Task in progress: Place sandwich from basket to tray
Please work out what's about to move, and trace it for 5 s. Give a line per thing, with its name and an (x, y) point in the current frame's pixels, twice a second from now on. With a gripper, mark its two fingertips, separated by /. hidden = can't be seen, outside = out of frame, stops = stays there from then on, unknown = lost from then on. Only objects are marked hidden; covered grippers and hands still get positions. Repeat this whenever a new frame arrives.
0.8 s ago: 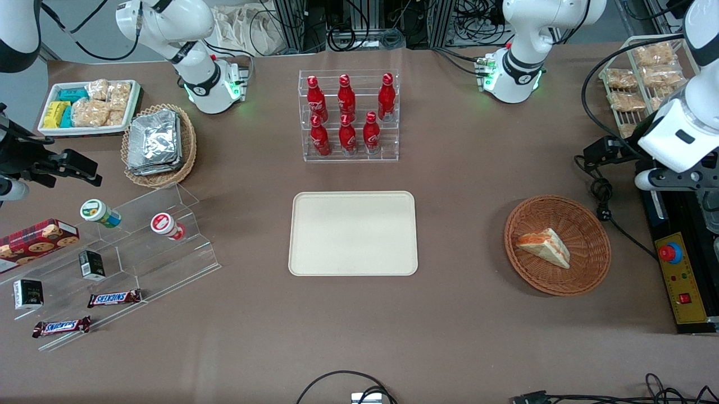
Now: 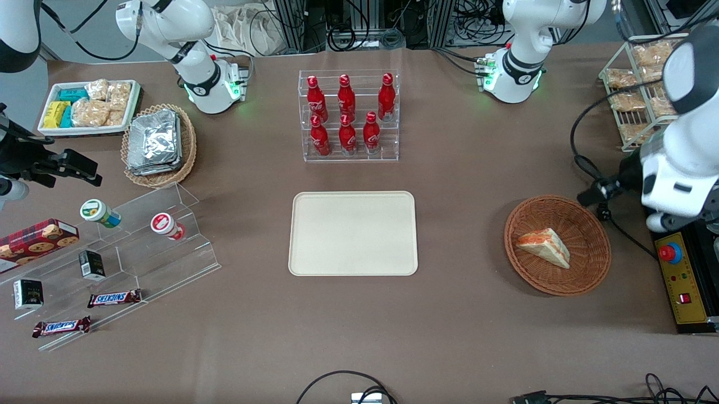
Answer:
triangular sandwich: (545, 247) (545, 247) (545, 247) (545, 247) (546, 243) (500, 227) (442, 219) (419, 219) (408, 221) (398, 224) (394, 224)
gripper: (582, 200)/(620, 182) (571, 249)/(590, 220) (551, 257)/(563, 229) (544, 253)/(552, 235) (548, 245)/(553, 236) (507, 214)/(513, 211) (431, 195)/(438, 193) (394, 205)/(400, 206) (391, 214)/(396, 215) (392, 217)/(400, 218) (384, 221)/(415, 222)

